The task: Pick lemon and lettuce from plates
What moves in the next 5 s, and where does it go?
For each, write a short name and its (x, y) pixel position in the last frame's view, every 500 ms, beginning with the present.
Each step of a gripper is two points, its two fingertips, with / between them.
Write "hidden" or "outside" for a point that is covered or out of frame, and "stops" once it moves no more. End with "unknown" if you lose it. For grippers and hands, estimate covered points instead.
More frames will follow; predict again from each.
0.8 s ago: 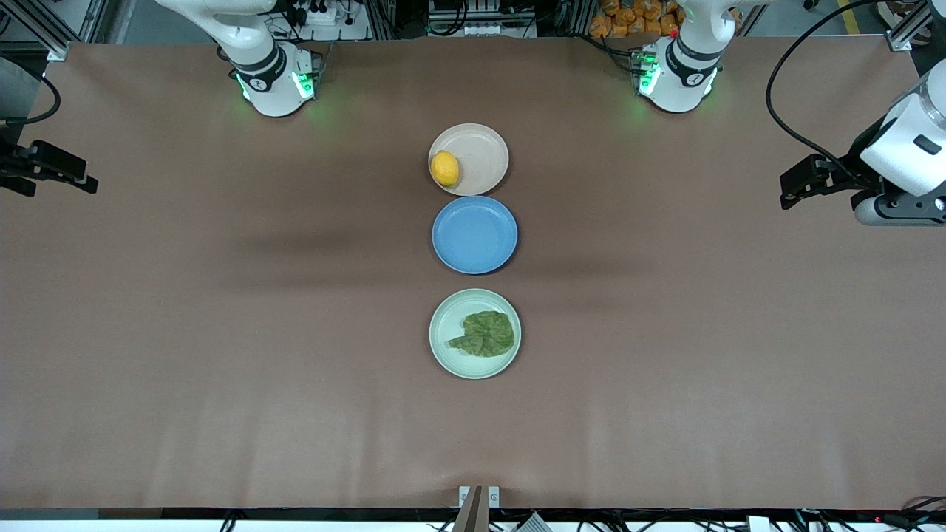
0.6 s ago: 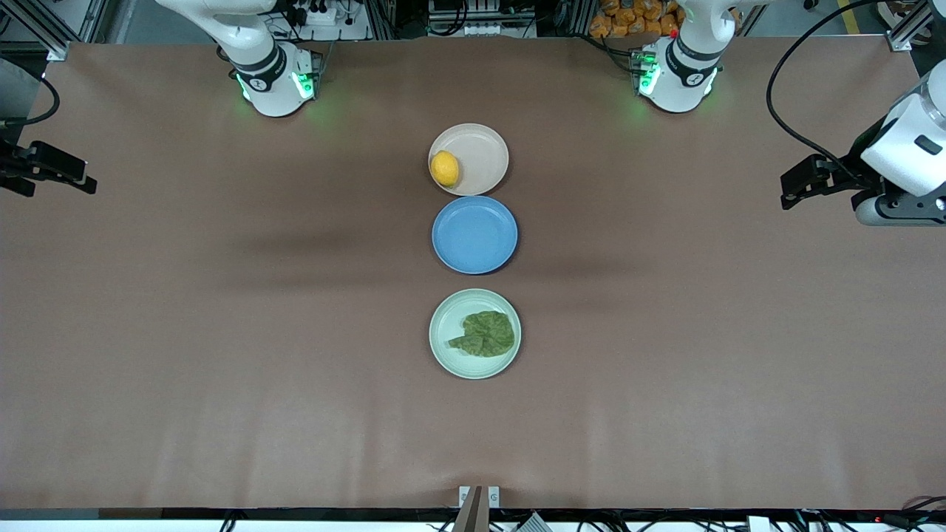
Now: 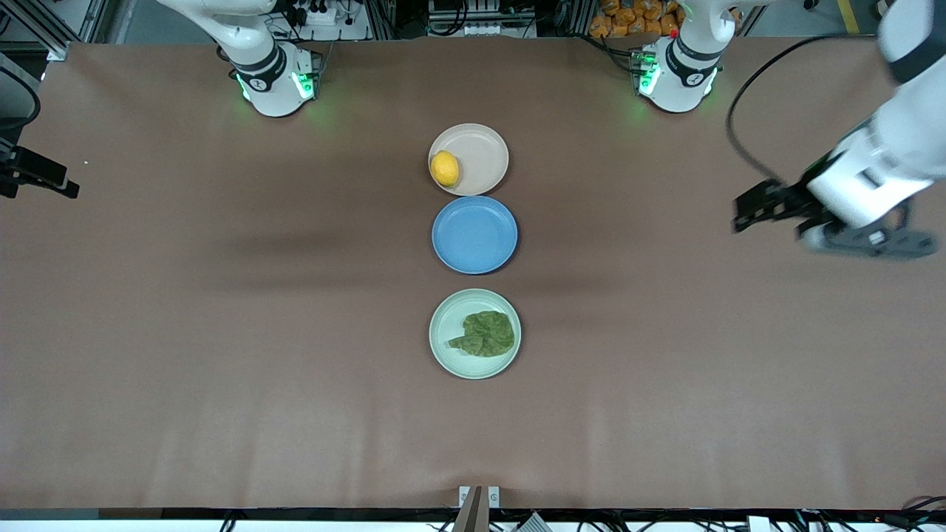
green lettuce leaf: (483, 334) (483, 334) (483, 334) (483, 334) (483, 334) (483, 334) (483, 334) (480, 334) (480, 340) (503, 353) (582, 351)
robot's left gripper: (734, 230)/(792, 236) (581, 287)/(631, 298) (481, 309)/(523, 322) (468, 322)/(505, 336) (464, 319)/(498, 333) (458, 326)/(490, 340) (462, 332)/(487, 343) (467, 336)/(477, 341) (473, 343)/(474, 344) (499, 357)/(500, 358) (570, 364)/(571, 364)
robot's right gripper: (19, 192)/(76, 193) (27, 195)/(83, 195) (94, 203)/(147, 197) (189, 213)/(236, 205) (276, 214)/(321, 209) (316, 203)/(360, 201) (374, 189)/(415, 190) (407, 175)/(446, 176) (431, 164)/(466, 165) (427, 167)/(462, 169) (434, 169)/(460, 171)

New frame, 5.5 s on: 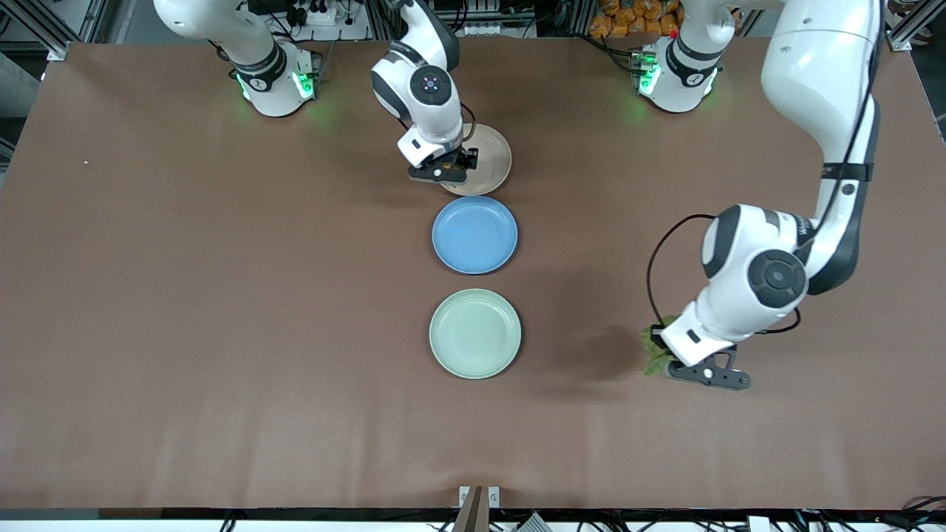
yellow lemon: hidden (396, 214) (349, 243) (291, 272) (235, 298) (212, 312) (223, 311) stops
green lettuce leaf: (667, 346) (682, 337) (686, 330) stops
robot's left gripper: (666, 353)/(667, 353) (687, 343)/(688, 344) (686, 333)/(687, 333) (691, 338)/(720, 338) (730, 323)/(780, 325) (770, 288)/(829, 289) (790, 252)/(854, 253) (798, 227)/(865, 228) (796, 213)/(862, 214) (797, 203)/(863, 209) (796, 201)/(861, 207)
robot's right gripper: (436, 168)/(463, 170) (406, 193)/(435, 199) (338, 238)/(367, 242) (260, 275)/(290, 273) (203, 302)/(232, 296) (192, 318)/(222, 312) (181, 327)/(221, 319) (166, 330)/(208, 321) (148, 319)/(191, 310) (128, 277)/(175, 272) (70, 243)/(126, 239)

